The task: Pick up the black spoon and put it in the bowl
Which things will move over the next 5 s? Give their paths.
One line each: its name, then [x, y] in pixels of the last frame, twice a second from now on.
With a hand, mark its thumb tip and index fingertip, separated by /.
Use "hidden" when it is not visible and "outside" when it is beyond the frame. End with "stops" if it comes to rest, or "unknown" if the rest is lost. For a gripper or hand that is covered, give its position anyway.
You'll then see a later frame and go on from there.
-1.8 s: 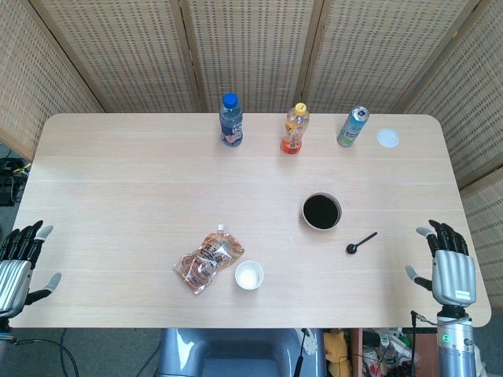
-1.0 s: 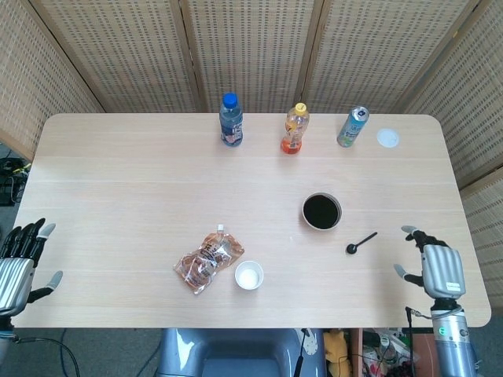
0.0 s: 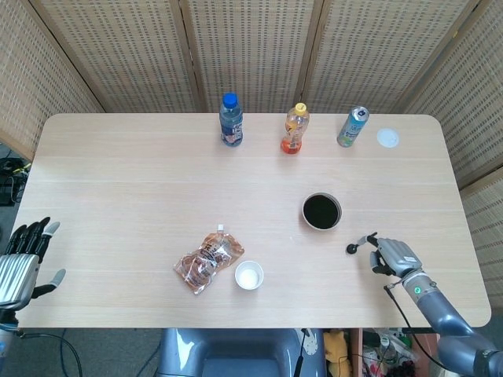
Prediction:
right hand: [373, 253]/[358, 244] [373, 258]/[359, 249] [363, 255]/[349, 248] [359, 256]/[346, 250] [374, 255]/[362, 248] [386, 252]/[374, 245] [381, 252]/[369, 245] [381, 253]/[369, 247] [389, 251]/[377, 244] [373, 246]/[362, 240] [363, 247]/[351, 242]

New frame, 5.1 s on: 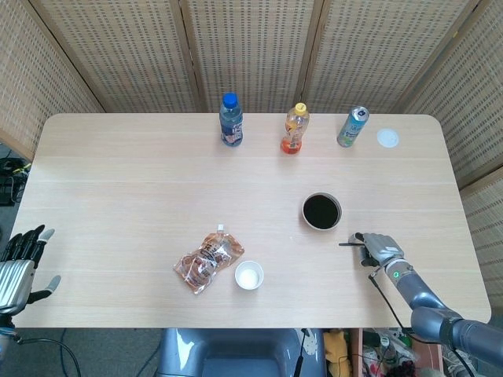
black spoon: [361, 244] [358, 249] [358, 250] [358, 250] [358, 250] [358, 250] [358, 250] [358, 250] [360, 250] [357, 246] [345, 236]
left hand: [59, 276]/[53, 229] [61, 276]/[55, 229] [60, 276]/[53, 230] [55, 276]/[48, 230] [52, 274]/[44, 227] [52, 273]/[45, 226] [51, 274]/[44, 228] stops
right hand: [361, 247]/[349, 243] [360, 254]/[347, 249] [355, 258]/[349, 249] [354, 253]/[350, 245] [350, 252]/[346, 246] [345, 254]/[340, 251] [346, 254]/[341, 251] [346, 254]/[342, 251] [348, 256]/[344, 253] [346, 252]/[342, 248] [334, 240]/[330, 236]

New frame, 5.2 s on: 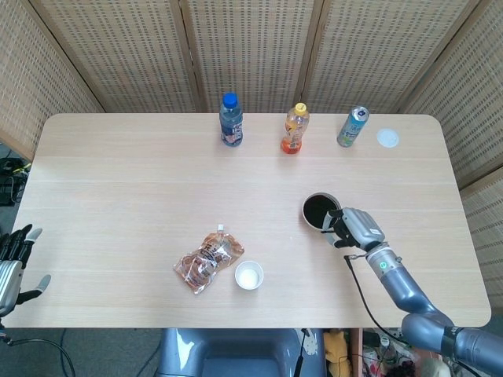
black spoon: [338, 231] [320, 217] [315, 211] [323, 209] [321, 209] [321, 211] [320, 207] [320, 206] [325, 208] [316, 209] [318, 212]
left hand: [49, 276]/[42, 229] [44, 271]/[36, 225] [42, 266]/[33, 219] [44, 267]/[35, 221] [44, 270]/[36, 223] [45, 271]/[37, 224] [45, 271]/[37, 224] stops
right hand: [328, 234]/[324, 230] [308, 216]/[305, 211] [303, 207]/[300, 202] [313, 205]/[311, 201] [312, 204]/[309, 200] [311, 207]/[309, 203] [311, 202]/[309, 198] [312, 199]/[309, 196] [316, 203]/[314, 200] [305, 205]/[303, 201] [308, 208]/[305, 204]

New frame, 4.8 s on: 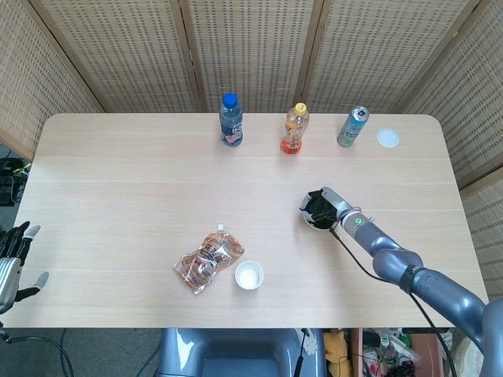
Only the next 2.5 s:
black spoon: [314, 214] [323, 207] [313, 213] [316, 217] stops
right hand: [304, 212]/[301, 208] [314, 203]/[312, 199] [302, 210]/[299, 207] [306, 219]/[304, 205] [325, 206]/[326, 186] [363, 225]/[364, 201]

